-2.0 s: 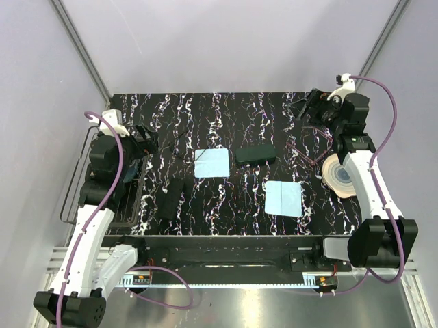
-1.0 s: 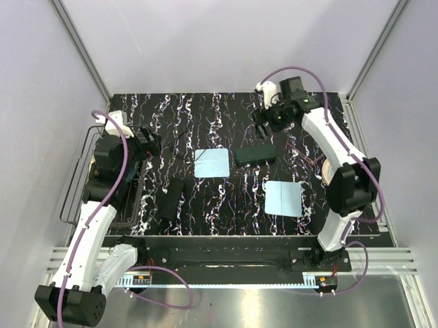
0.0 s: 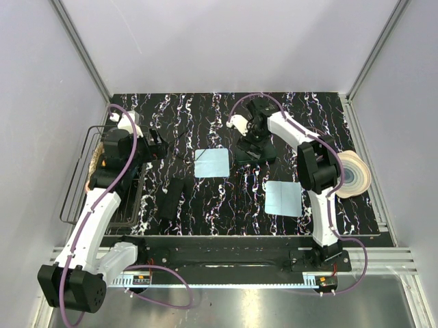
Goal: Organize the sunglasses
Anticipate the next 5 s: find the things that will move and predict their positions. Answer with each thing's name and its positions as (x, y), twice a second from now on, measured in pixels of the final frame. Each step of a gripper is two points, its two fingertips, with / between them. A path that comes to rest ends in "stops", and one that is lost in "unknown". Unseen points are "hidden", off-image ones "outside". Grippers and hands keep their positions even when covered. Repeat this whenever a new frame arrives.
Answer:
right gripper: (246, 156)/(258, 161) (247, 154)/(259, 159) (249, 152)/(259, 157) (260, 138)/(269, 142) (267, 133)/(274, 136) (267, 138)/(275, 141) (255, 129)/(261, 131) (253, 119)/(257, 122) (250, 113)/(255, 118) (249, 108)/(254, 114) (255, 102)/(259, 113)

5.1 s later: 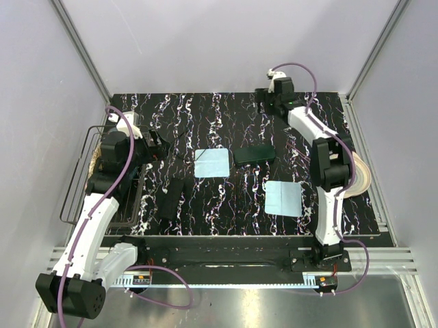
dark green glasses case: (255, 155) (255, 155) (255, 155) (255, 155) (255, 155) (255, 155) (255, 156) (255, 158) (255, 159) (254, 157) (248, 144)
left gripper: (166, 159)/(170, 144) (168, 159)/(172, 145) (169, 159)/(174, 146) (169, 159)/(174, 146) (169, 159)/(174, 146) (169, 159)/(174, 146) (168, 159)/(173, 145) (167, 158)/(171, 144) (167, 158)/(171, 144) (168, 157)/(173, 143) (171, 153)/(180, 138)
right gripper: (256, 101)/(259, 113) (262, 100)/(265, 112) (269, 99)/(272, 111) (236, 106)/(239, 118) (210, 112)/(212, 123) (247, 125)/(254, 133) (261, 143)/(271, 146) (254, 150)/(263, 152) (248, 156)/(259, 160) (243, 160)/(256, 166) (238, 149)/(250, 148)

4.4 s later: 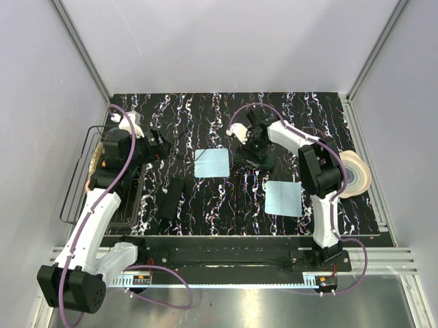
dark green glasses case: (255, 159) (249, 146) (243, 134) (238, 121) (232, 120) (228, 120) (225, 125) (223, 130) (223, 134) (222, 143) (222, 148)
left gripper: (168, 158)/(172, 144) (171, 154)/(179, 139) (174, 149)/(186, 133) (176, 145)/(193, 127) (200, 130)/(205, 114) (221, 118)/(216, 103) (222, 123)/(217, 108) (224, 128)/(218, 113) (224, 134)/(219, 118) (216, 149)/(209, 132) (213, 155)/(204, 138)
right gripper: (244, 162)/(257, 168) (239, 150)/(251, 151) (234, 139)/(244, 133) (229, 127)/(238, 116) (227, 129)/(234, 116) (225, 131)/(231, 117) (223, 136)/(229, 121) (221, 141)/(227, 126) (222, 146)/(228, 130) (228, 154)/(230, 136) (230, 154)/(230, 138)

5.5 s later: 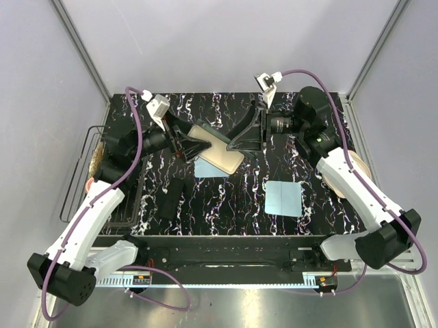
dark green glasses case: (219, 146) (244, 138) (251, 146) (252, 151) stops
left gripper: (211, 144)/(202, 133) (178, 152)/(186, 134) (180, 159)/(187, 145) (182, 161)/(189, 147) (184, 163)/(190, 150) (184, 163)/(190, 150) stops
right gripper: (227, 148)/(227, 135) (242, 131)/(246, 125) (249, 138)/(253, 134) (250, 144)/(253, 139) (252, 141)/(256, 135) (256, 133)/(260, 125) (243, 162)/(249, 162) (253, 168)/(260, 169) (258, 168)/(265, 169) (262, 169)/(268, 172) (266, 178)/(271, 181)

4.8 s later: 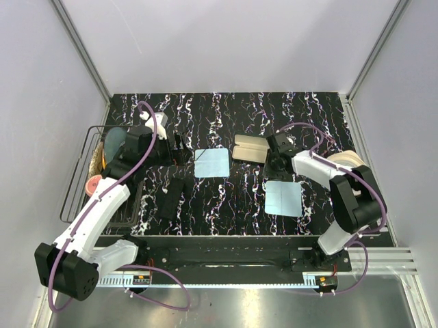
light blue cleaning cloth: (283, 198) (283, 198) (281, 196) (263, 193) (251, 198) stops
left gripper: (185, 164)/(192, 153) (185, 164)/(192, 153) (185, 164)/(192, 153) (185, 164)/(192, 153) (185, 164)/(192, 153) (188, 164)/(195, 154) (196, 167)/(204, 160) (204, 171)/(214, 165) (209, 172)/(220, 168) (211, 172)/(223, 169) (214, 173)/(226, 170)
right gripper: (266, 178)/(272, 180) (266, 179)/(270, 181) (264, 179)/(267, 180) (242, 185)/(246, 184) (234, 200)/(238, 201) (232, 193)/(239, 192) (243, 200)/(249, 200) (254, 208)/(259, 208) (260, 207)/(265, 207) (262, 199)/(268, 198) (264, 192)/(270, 191)

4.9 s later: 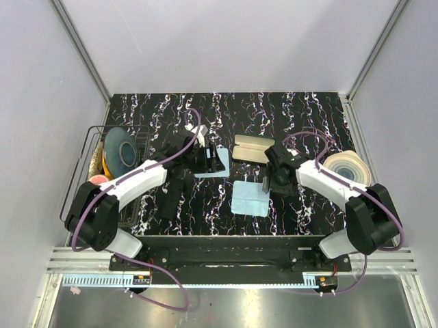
left gripper: (213, 172)/(225, 169) (220, 177)/(230, 174) (227, 181)/(235, 179) (232, 184)/(238, 181) (233, 184)/(240, 182) (234, 183)/(239, 181) (234, 182)/(237, 181) (232, 182)/(235, 181) (230, 184)/(232, 183) (230, 191)/(233, 190) (229, 195)/(232, 194)
right gripper: (264, 192)/(270, 191) (263, 188)/(270, 189) (262, 184)/(270, 186) (263, 183)/(270, 186) (264, 184)/(269, 186) (265, 184)/(269, 186) (265, 184)/(268, 185) (264, 183)/(267, 184) (263, 184)/(266, 185) (265, 189)/(267, 190) (264, 192)/(267, 193)

